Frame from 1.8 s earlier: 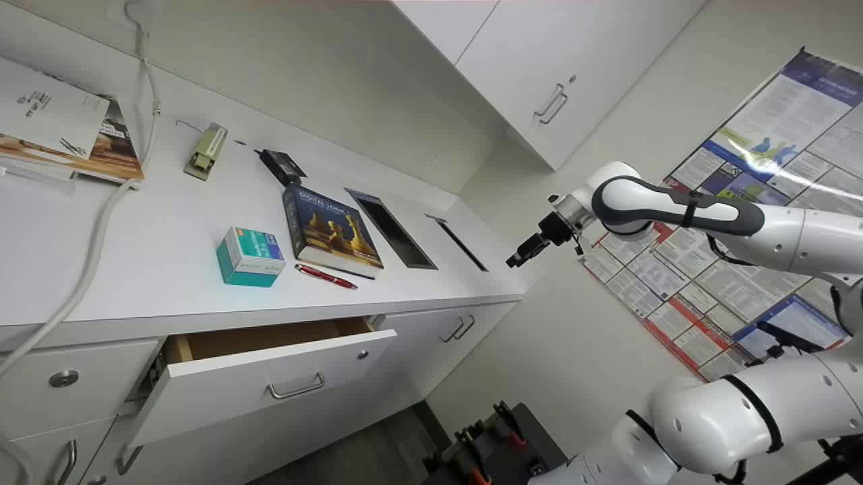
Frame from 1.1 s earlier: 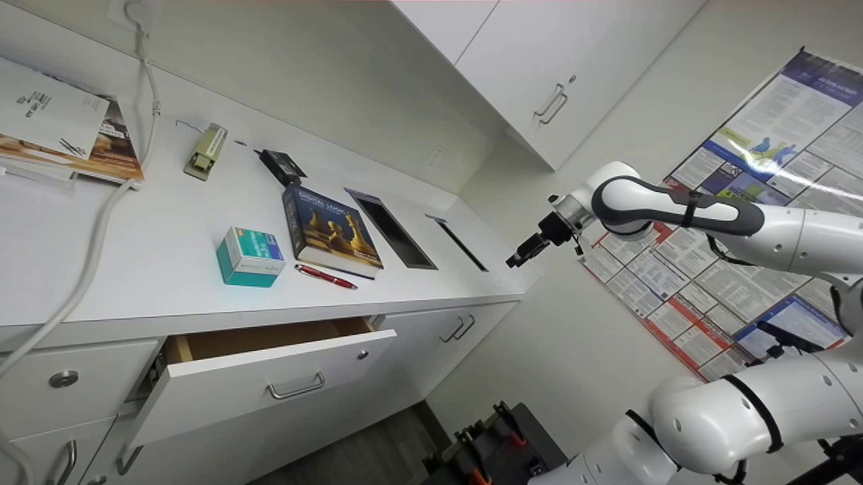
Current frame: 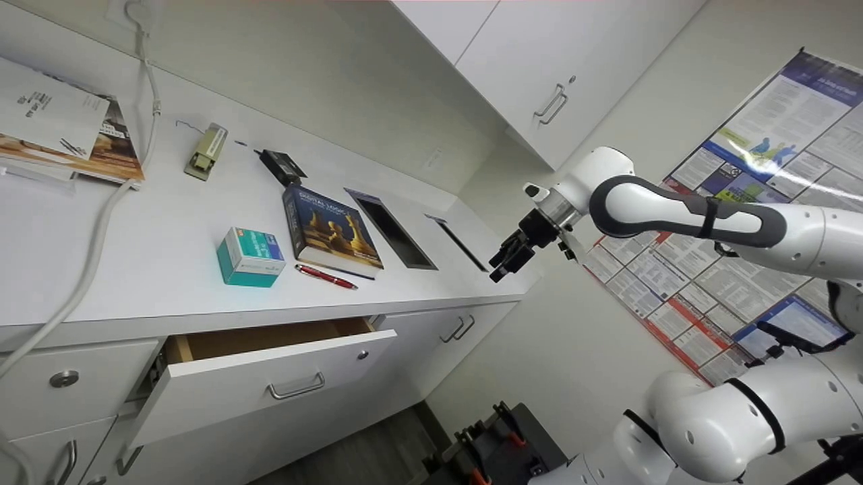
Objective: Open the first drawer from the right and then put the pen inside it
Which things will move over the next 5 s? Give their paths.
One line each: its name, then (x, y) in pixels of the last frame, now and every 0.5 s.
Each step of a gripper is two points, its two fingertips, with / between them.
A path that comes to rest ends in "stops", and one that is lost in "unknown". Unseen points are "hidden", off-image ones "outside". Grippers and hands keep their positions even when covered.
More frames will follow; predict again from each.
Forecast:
gripper: (490, 265)/(492, 280) (474, 282)/(483, 306) (469, 280)/(479, 306) (413, 299)/(432, 337) (354, 316)/(376, 359) (355, 314)/(377, 357) (343, 328)/(365, 372) (327, 333)/(348, 377) (316, 342)/(334, 381) (312, 348)/(318, 363) (318, 362)/(324, 375)

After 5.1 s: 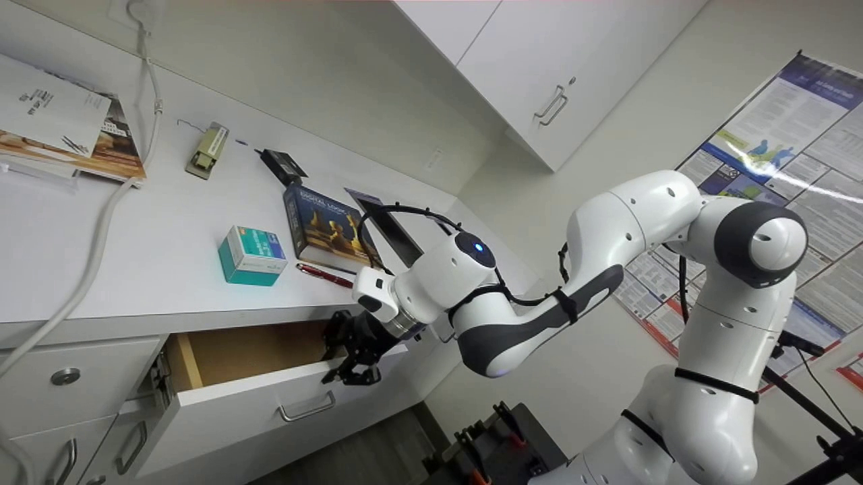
white-fronted wooden drawer: (267, 388) (282, 406) (294, 414) stops
gripper: (320, 366)/(326, 380) (342, 412)/(349, 426) (355, 470)/outside (357, 483)/outside (366, 447)/outside (401, 313)/(418, 366) (400, 320)/(417, 374) (393, 279)/(404, 325) (374, 260)/(380, 300) (360, 257)/(364, 293) (345, 263)/(349, 297)

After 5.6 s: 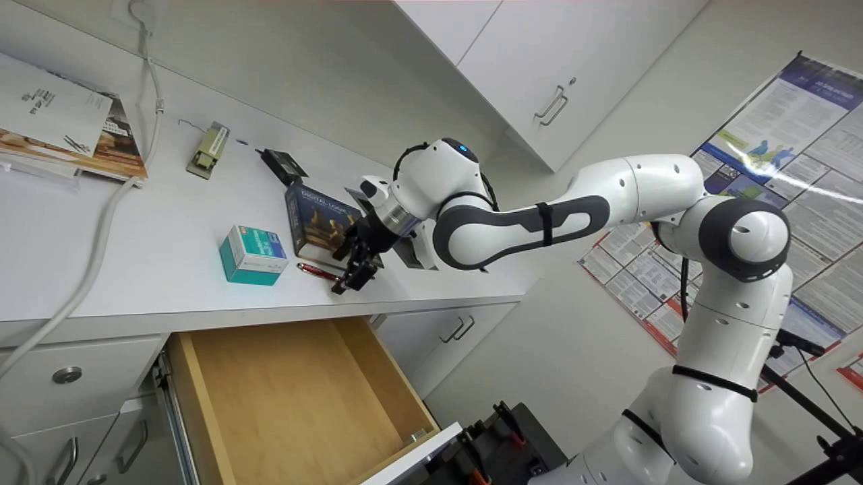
red pen: (326, 276) (326, 276) (326, 276) (326, 276) (326, 276) (327, 277) (329, 279) (349, 321) (368, 363) (371, 394) (340, 406)
gripper: (336, 259)/(336, 290) (331, 262)/(329, 291) (326, 265)/(325, 282) (326, 262)/(324, 283) (328, 263)/(326, 292) (327, 273)/(325, 284) (328, 278)/(328, 282) (356, 327)/(357, 333) (378, 389)/(381, 397) (369, 386)/(371, 393) (336, 395)/(338, 402)

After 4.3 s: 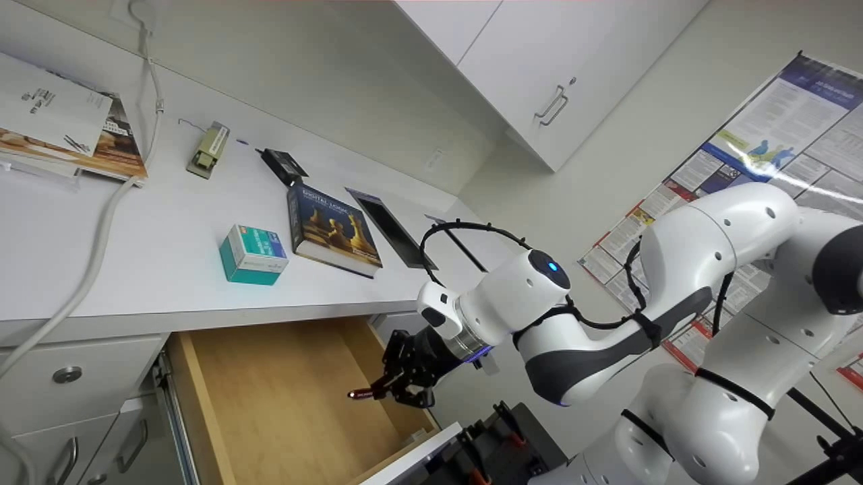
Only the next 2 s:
red pen: (382, 391) (351, 402) (320, 413) (308, 419) (309, 420)
gripper: (375, 388)/(377, 395) (351, 388)/(352, 395) (312, 415)/(314, 422) (302, 391)/(310, 424) (338, 356)/(350, 411)

